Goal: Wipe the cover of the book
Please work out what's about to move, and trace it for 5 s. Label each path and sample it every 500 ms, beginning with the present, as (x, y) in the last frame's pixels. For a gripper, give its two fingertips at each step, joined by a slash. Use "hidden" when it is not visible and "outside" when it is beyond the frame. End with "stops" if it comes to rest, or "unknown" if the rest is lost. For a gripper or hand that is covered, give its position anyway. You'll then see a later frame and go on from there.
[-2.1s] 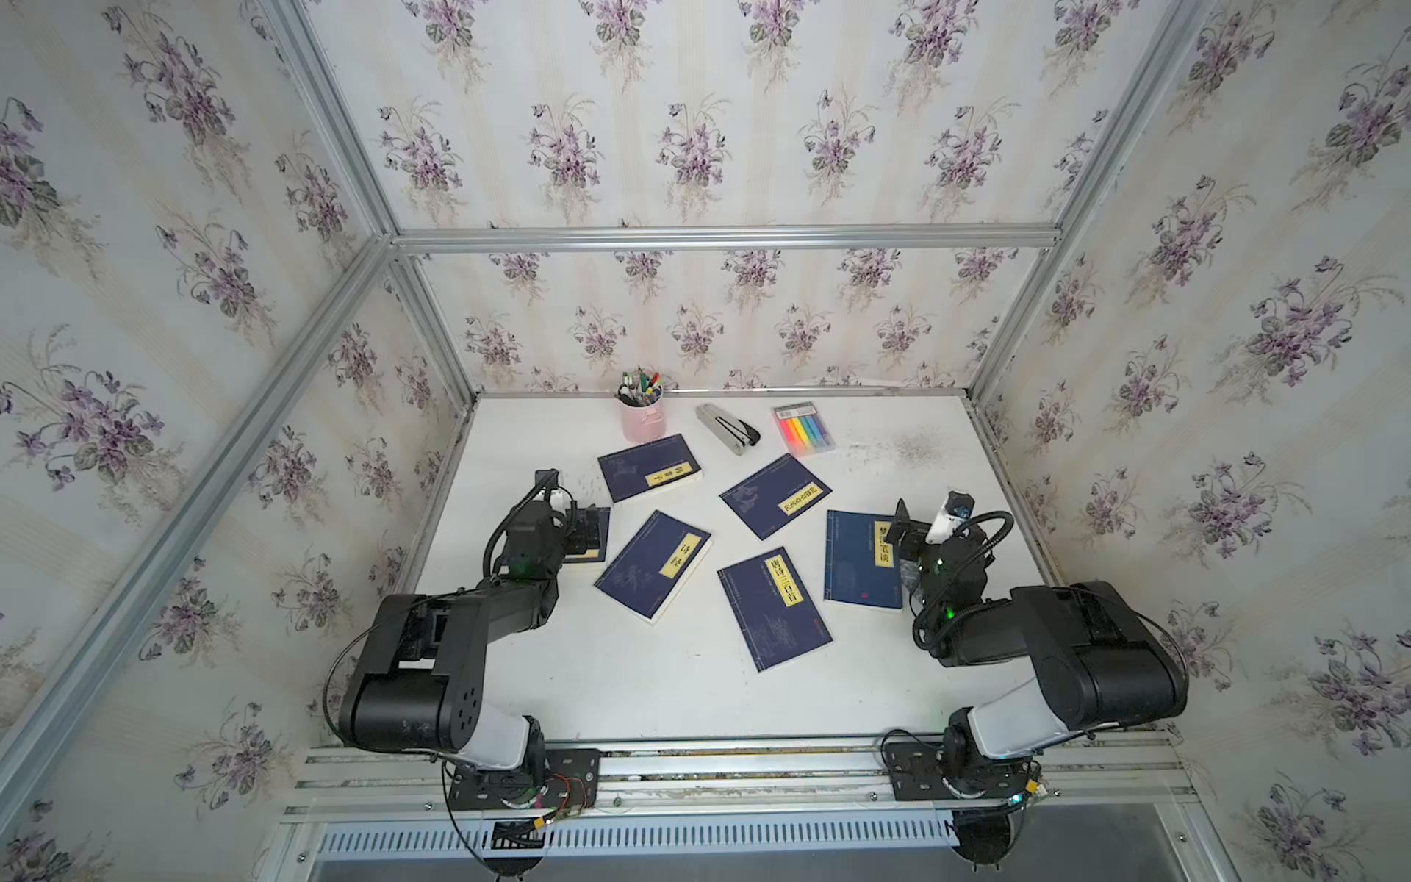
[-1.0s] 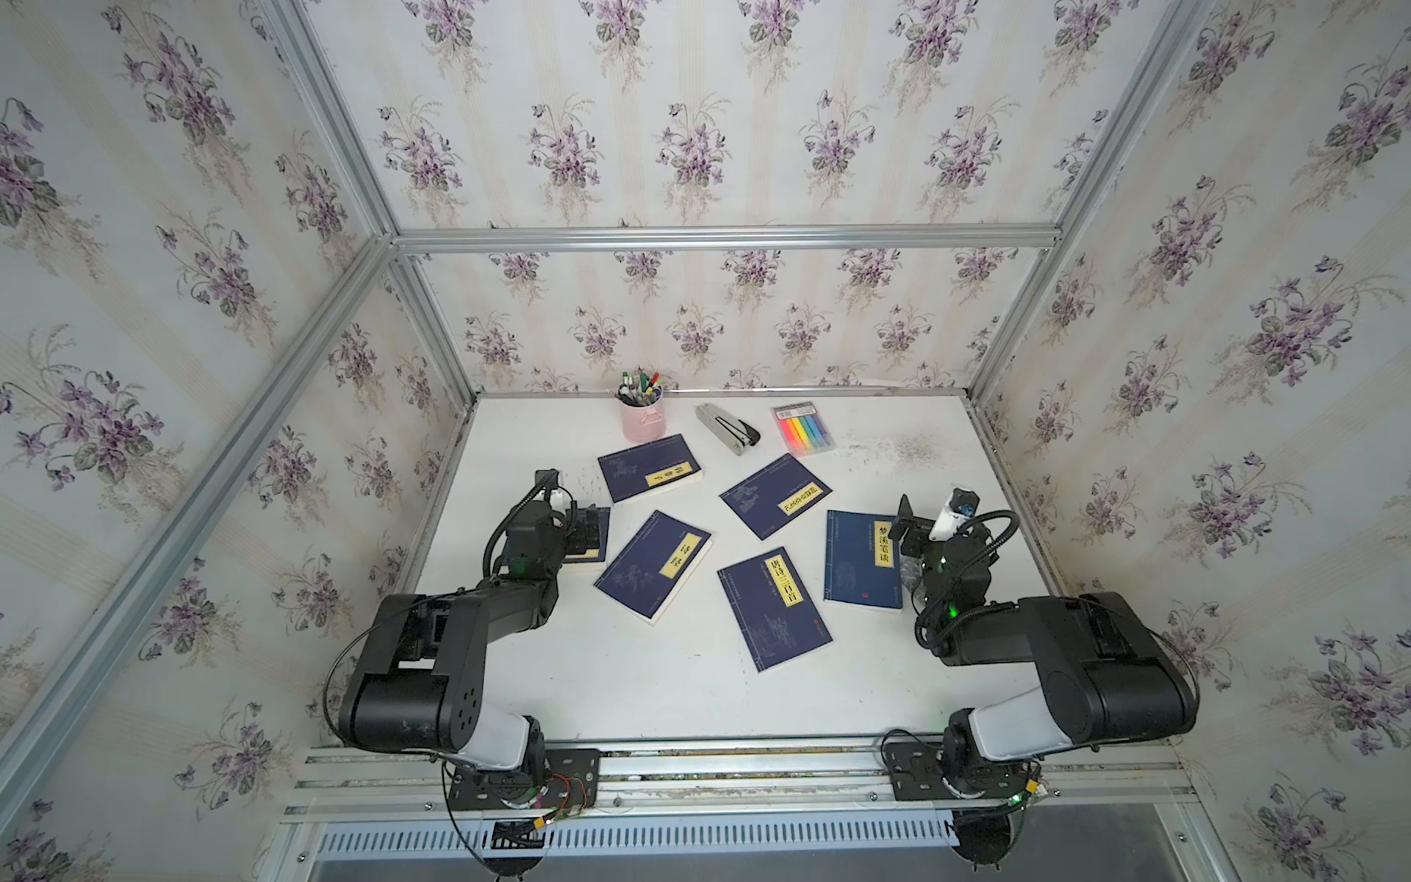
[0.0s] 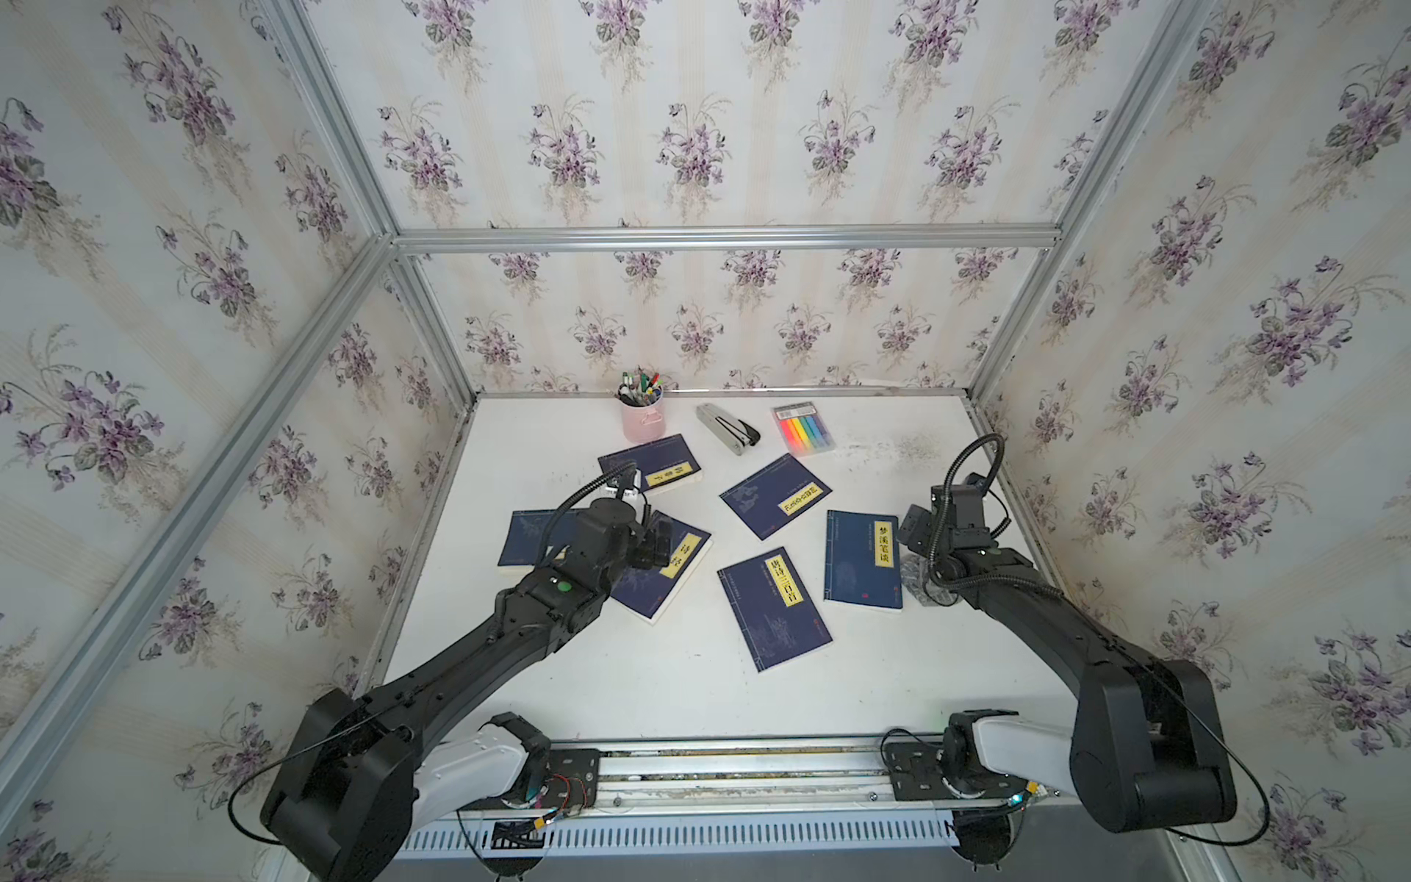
grey cloth: (928, 576) (928, 576) (928, 576) (921, 563) (922, 539) (907, 526) (830, 591) (825, 629) (815, 623) stops
robot's left gripper: (613, 511)/(667, 519) (643, 551)/(695, 565) (654, 551)/(705, 567) (657, 552)/(708, 568) (661, 549)/(712, 565) (686, 564)/(731, 577) (705, 584)/(734, 589) (728, 581)/(744, 583) (732, 569)/(748, 571) (736, 554)/(746, 556) (747, 567)/(747, 567)
robot's right gripper: (915, 520)/(967, 543) (924, 549)/(972, 576) (916, 563)/(954, 590) (906, 548)/(933, 567) (921, 549)/(922, 550) (910, 511)/(912, 512) (831, 601)/(833, 601) (825, 629)/(827, 629) (811, 626)/(813, 626) (809, 605)/(811, 605) (800, 626)/(802, 626)

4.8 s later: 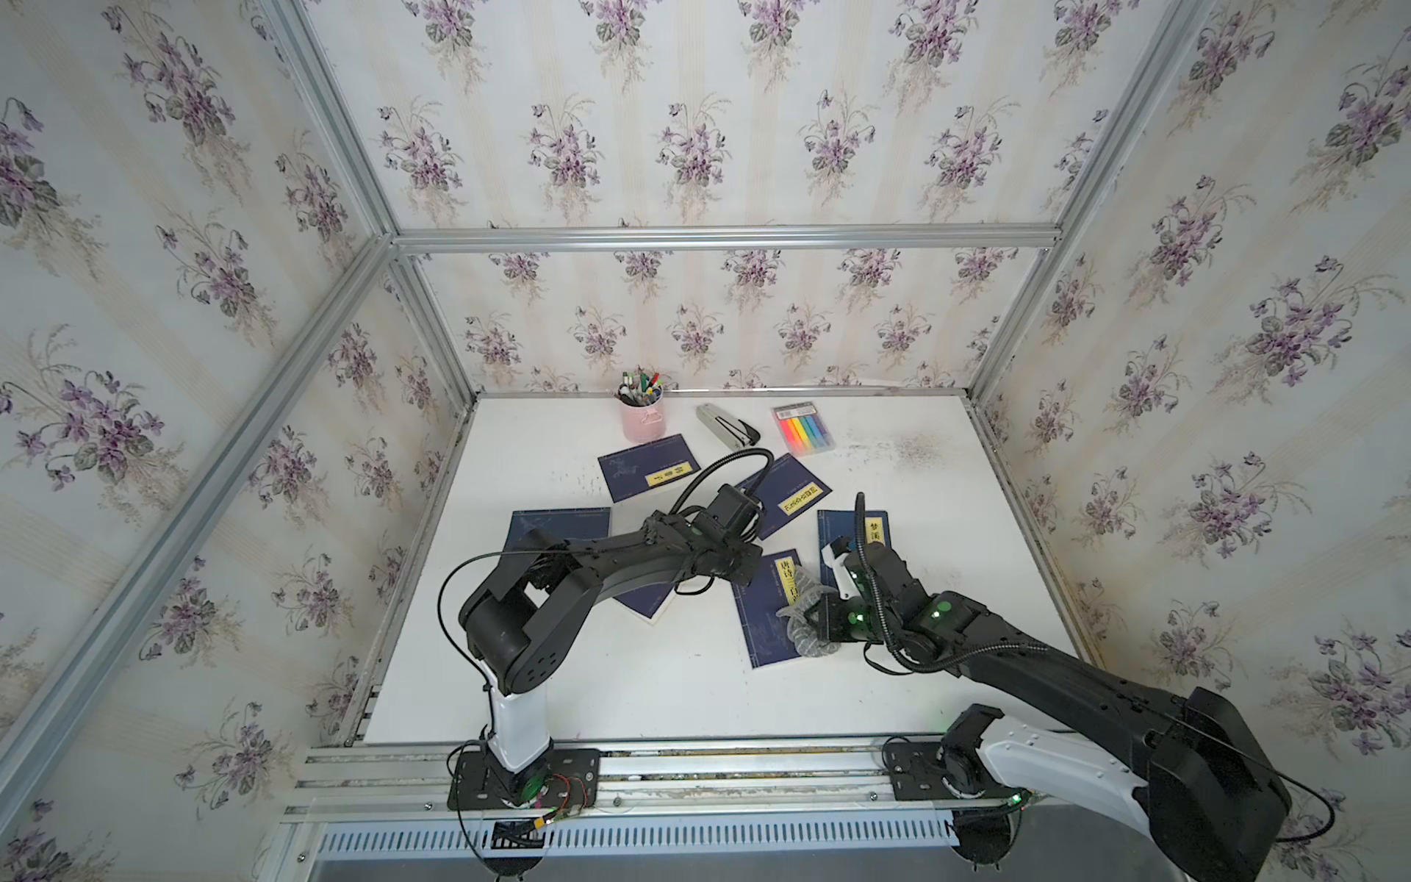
grey cloth: (809, 617) (796, 631) (780, 626) (763, 632) (791, 632) (783, 631) (790, 629) (794, 624) (782, 629) (780, 629) (744, 624)
robot's right gripper: (807, 616)/(809, 616) (794, 632)/(796, 632) (771, 629)/(773, 629) (766, 629)/(768, 629) (784, 638)/(786, 638) (784, 633)/(786, 633) (783, 636)/(785, 636) (795, 626)/(798, 627) (770, 629)/(772, 629) (798, 625)/(800, 626) (738, 629)/(740, 629)

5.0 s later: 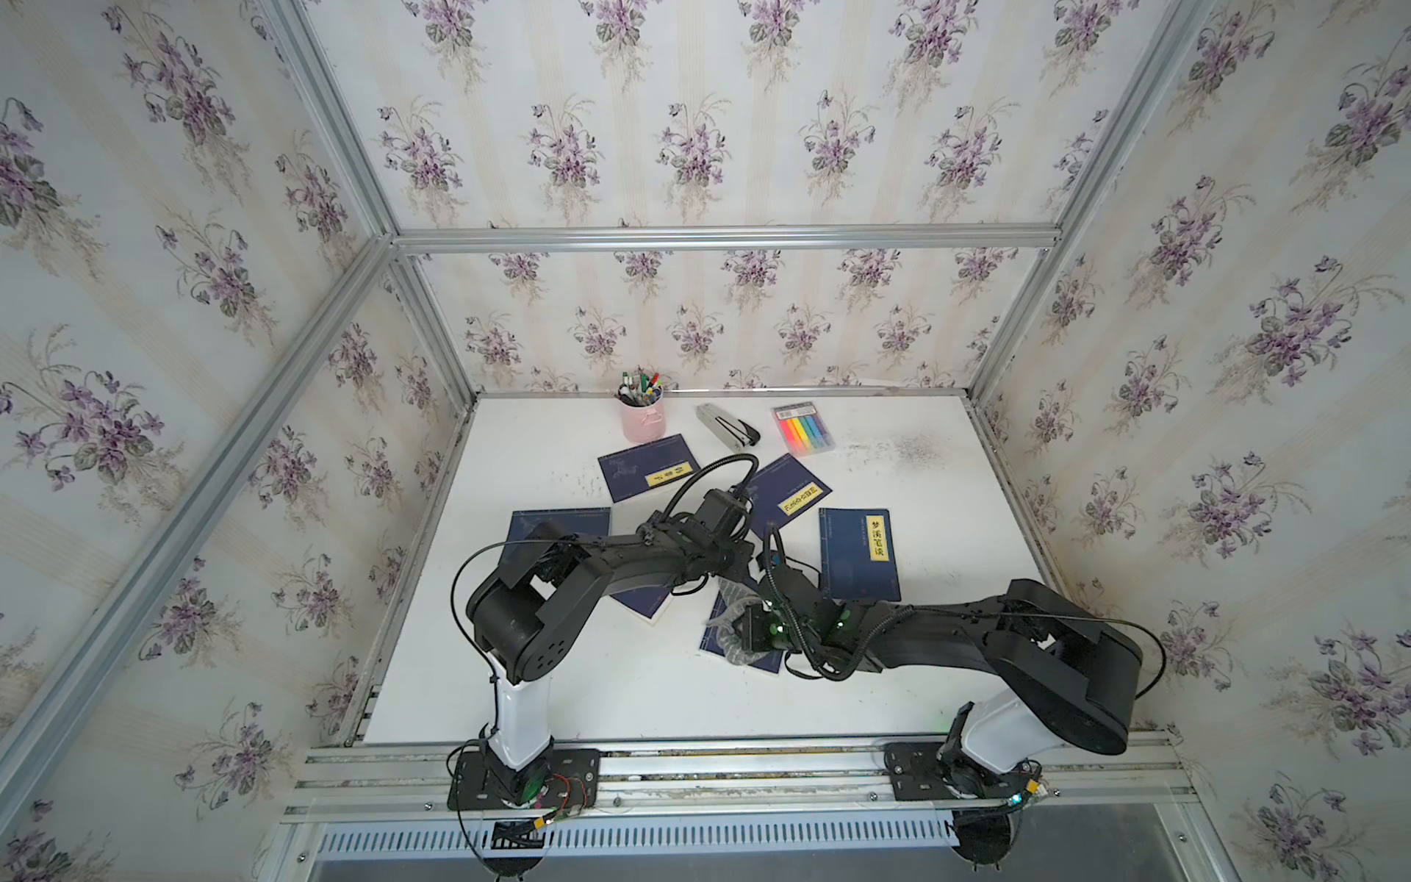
dark blue book with yellow label: (754, 611) (776, 600) (780, 598) (781, 597) (782, 595) (778, 595) (769, 598) (771, 606) (774, 622) stops
grey cloth: (739, 624) (785, 611) (789, 613) (772, 628) (778, 624) (780, 618) (770, 616) (797, 597) (795, 584) stops
robot's left gripper: (737, 563)/(737, 563) (738, 562)/(738, 562) (741, 563)/(741, 563) (742, 562)/(742, 562) (742, 565)/(742, 565) (747, 561)/(747, 561) (751, 558)/(751, 558) (751, 558)/(751, 558) (733, 586)/(733, 586) (756, 652)/(756, 652) (763, 689)/(763, 689)
robot's right gripper: (737, 629)/(739, 629) (783, 617)/(785, 617) (787, 617)/(789, 617) (771, 629)/(773, 630) (781, 626)/(783, 627) (808, 617)/(810, 618) (764, 618)/(766, 618) (808, 605)/(810, 605) (790, 583)/(792, 583) stops

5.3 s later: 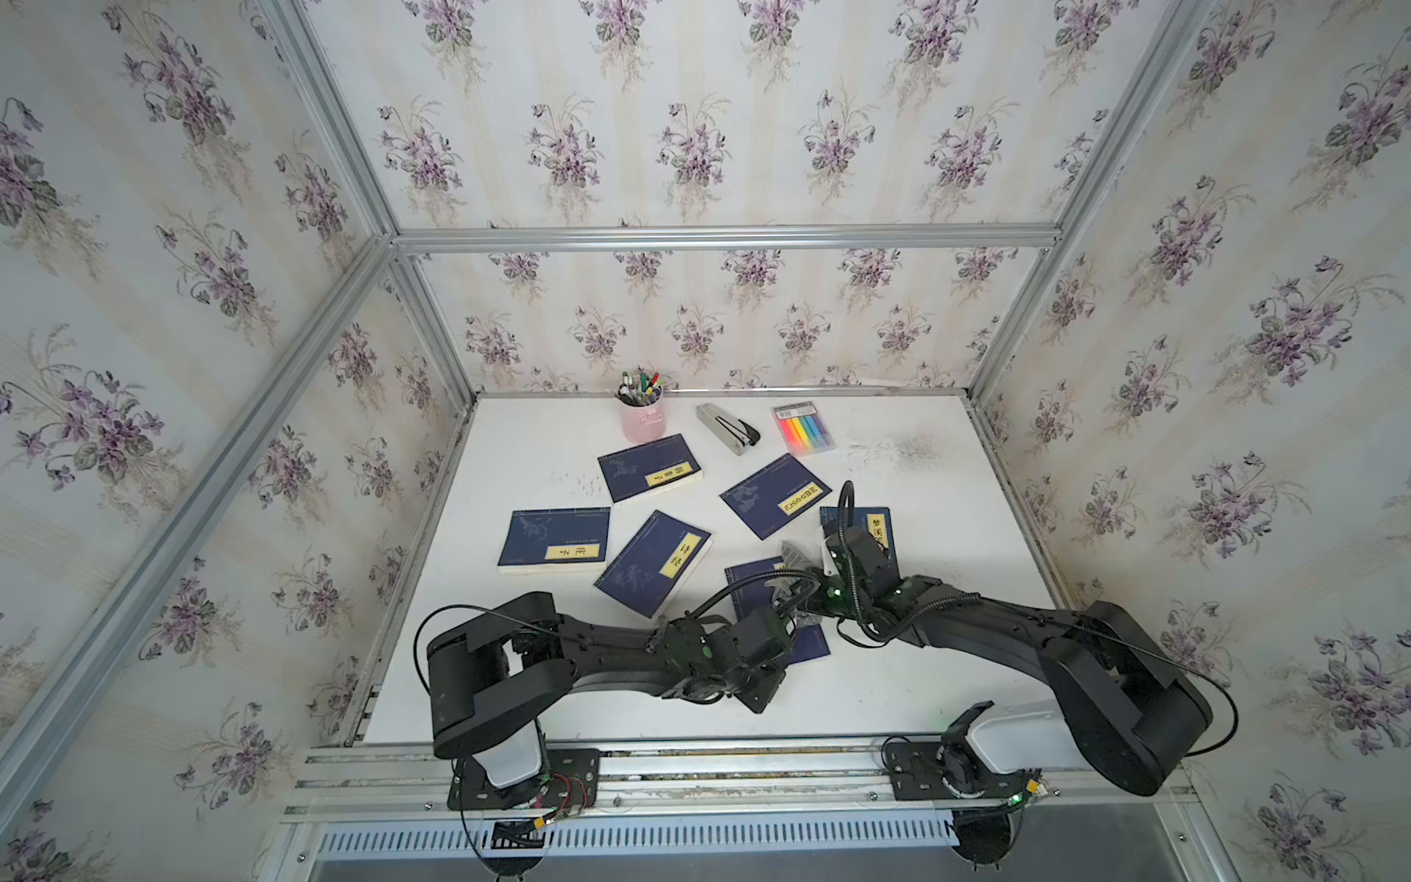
robot's left gripper: (767, 677)/(767, 677) (753, 652)/(753, 652) (747, 637)/(747, 637) (761, 629)/(761, 629) stops
robot's right gripper: (793, 590)/(795, 590) (790, 577)/(792, 577) (780, 571)/(782, 572) (762, 575)/(764, 575) (778, 568)/(780, 568) (755, 565)/(757, 565) (801, 564)/(803, 565) (756, 578)/(758, 579) (800, 579)/(801, 580) (761, 598)/(763, 599) (802, 598)/(804, 598)

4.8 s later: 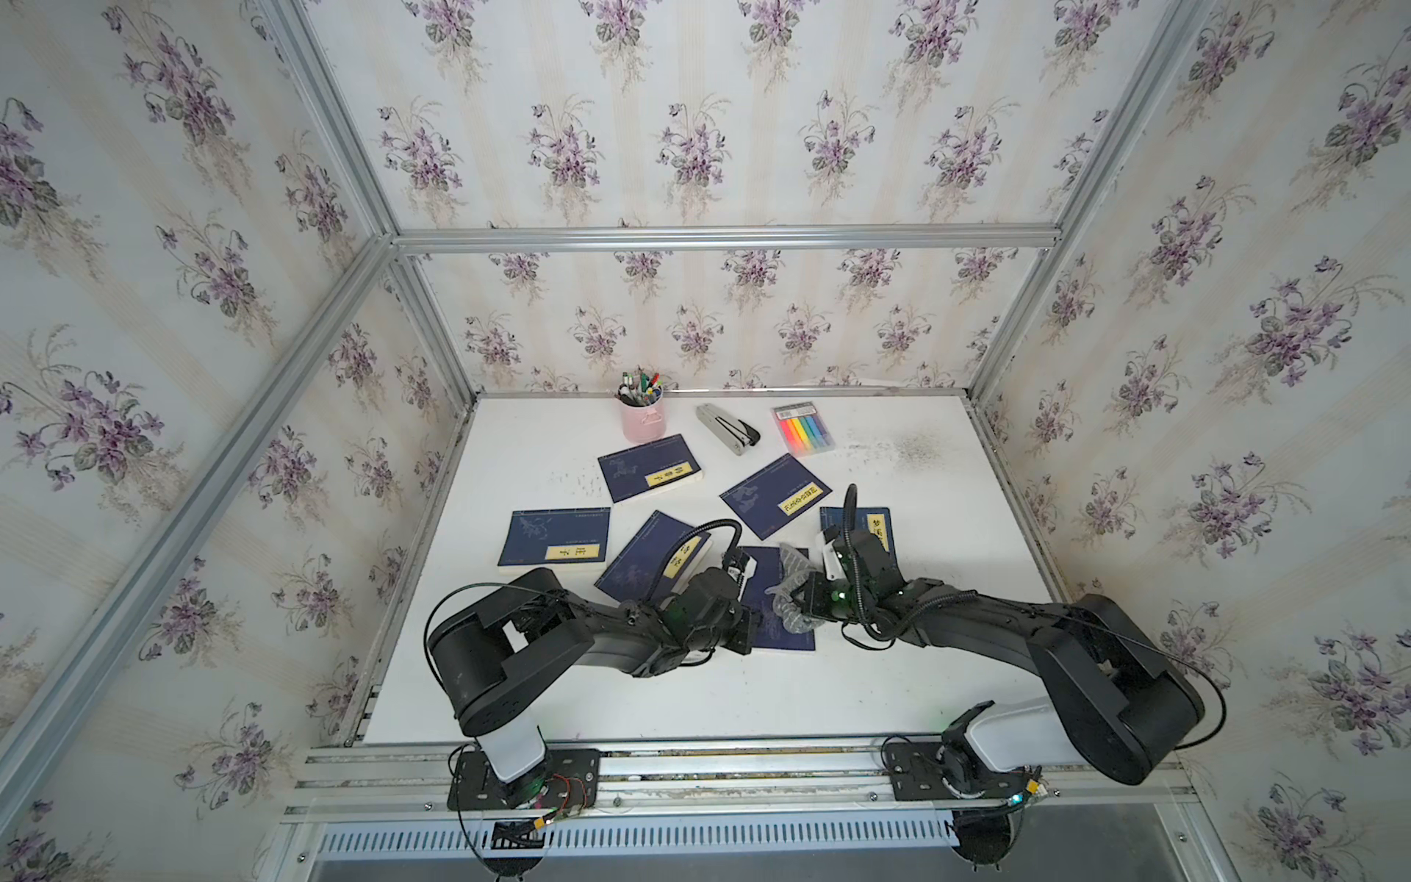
grey cloth: (796, 593) (833, 578) (875, 569) (871, 567) (869, 567) hidden hidden (869, 567) stops
robot's left gripper: (756, 624)/(756, 624) (753, 621)/(753, 621) (752, 619)/(752, 619) (738, 613)/(740, 614) (715, 599)/(746, 609) (726, 603)/(755, 607) (736, 600)/(763, 601) (736, 595)/(758, 589) (737, 591)/(750, 585) (736, 582)/(750, 574) (757, 559)/(770, 554)
robot's right gripper: (793, 596)/(795, 597) (832, 574)/(834, 575) (873, 553)/(876, 554) (849, 532)/(902, 546) (806, 567)/(850, 570) (795, 603)/(822, 605) (797, 602)/(809, 604) (795, 596)/(805, 598) (793, 592)/(804, 594) (791, 589)/(801, 591) (782, 592)/(792, 593)

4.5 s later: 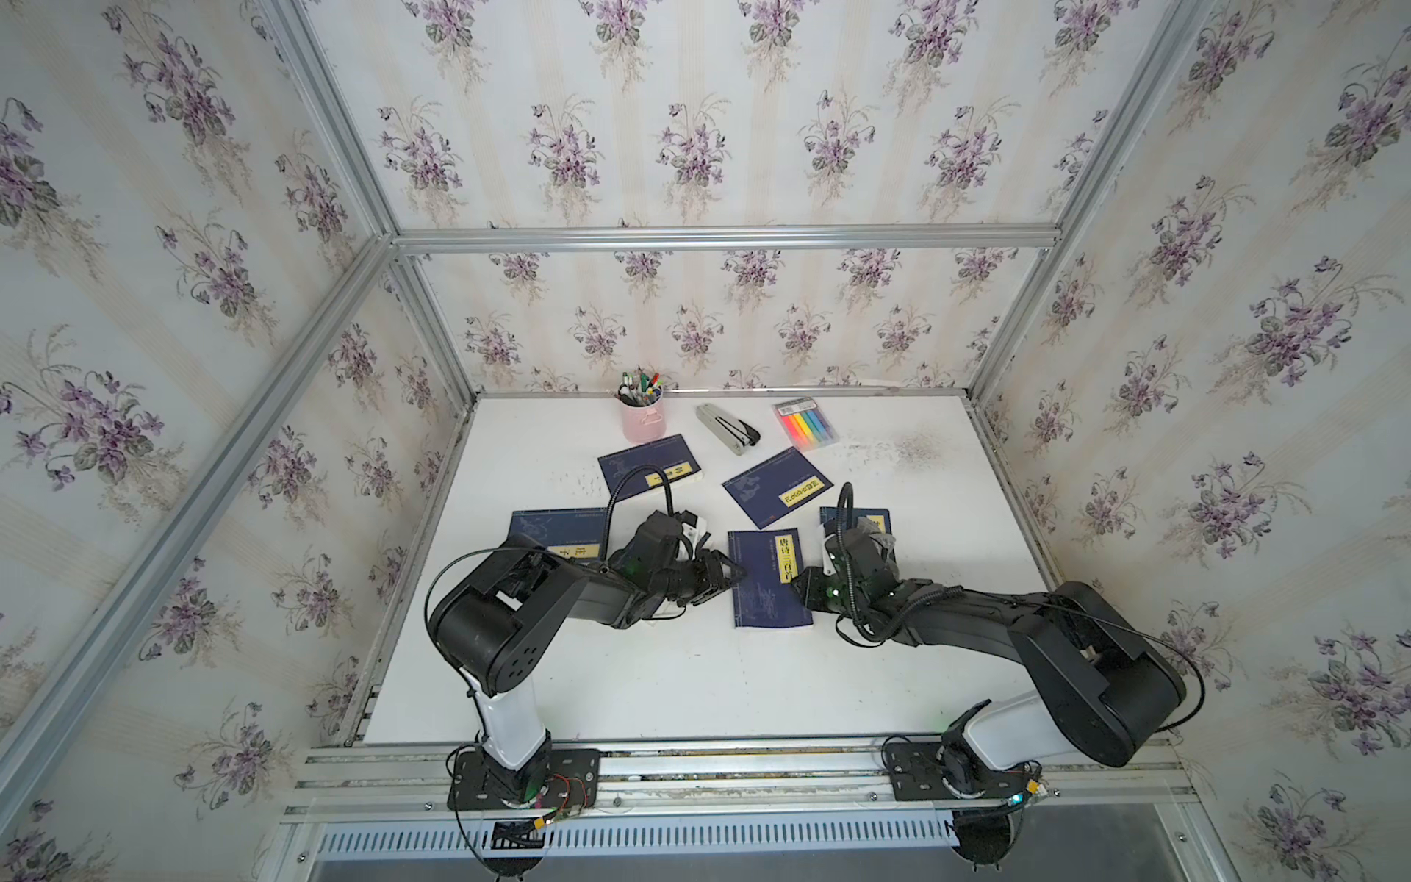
dark blue book with yellow label: (769, 578) (764, 576) (758, 574) (755, 560) (763, 537) (763, 528) (759, 527) (762, 525) (767, 516) (781, 498) (845, 437)
robot's left gripper: (736, 582)/(750, 574) (757, 559)/(770, 554) (742, 575)/(751, 572) (744, 558)/(746, 558) (752, 534)/(753, 534) (750, 527)/(750, 527) (740, 527)/(741, 526) (744, 524)/(745, 524) (750, 518)/(750, 517) (751, 523)/(756, 523) (717, 536)/(740, 538)
robot's right gripper: (791, 589)/(801, 591) (782, 592)/(792, 593) (775, 594)/(786, 596) (777, 589)/(805, 591) (787, 564)/(805, 563) (789, 555)/(808, 551) (790, 550)/(808, 547) (785, 555)/(804, 555) (787, 543)/(794, 541) (792, 522)/(793, 522) (858, 454)/(861, 455)

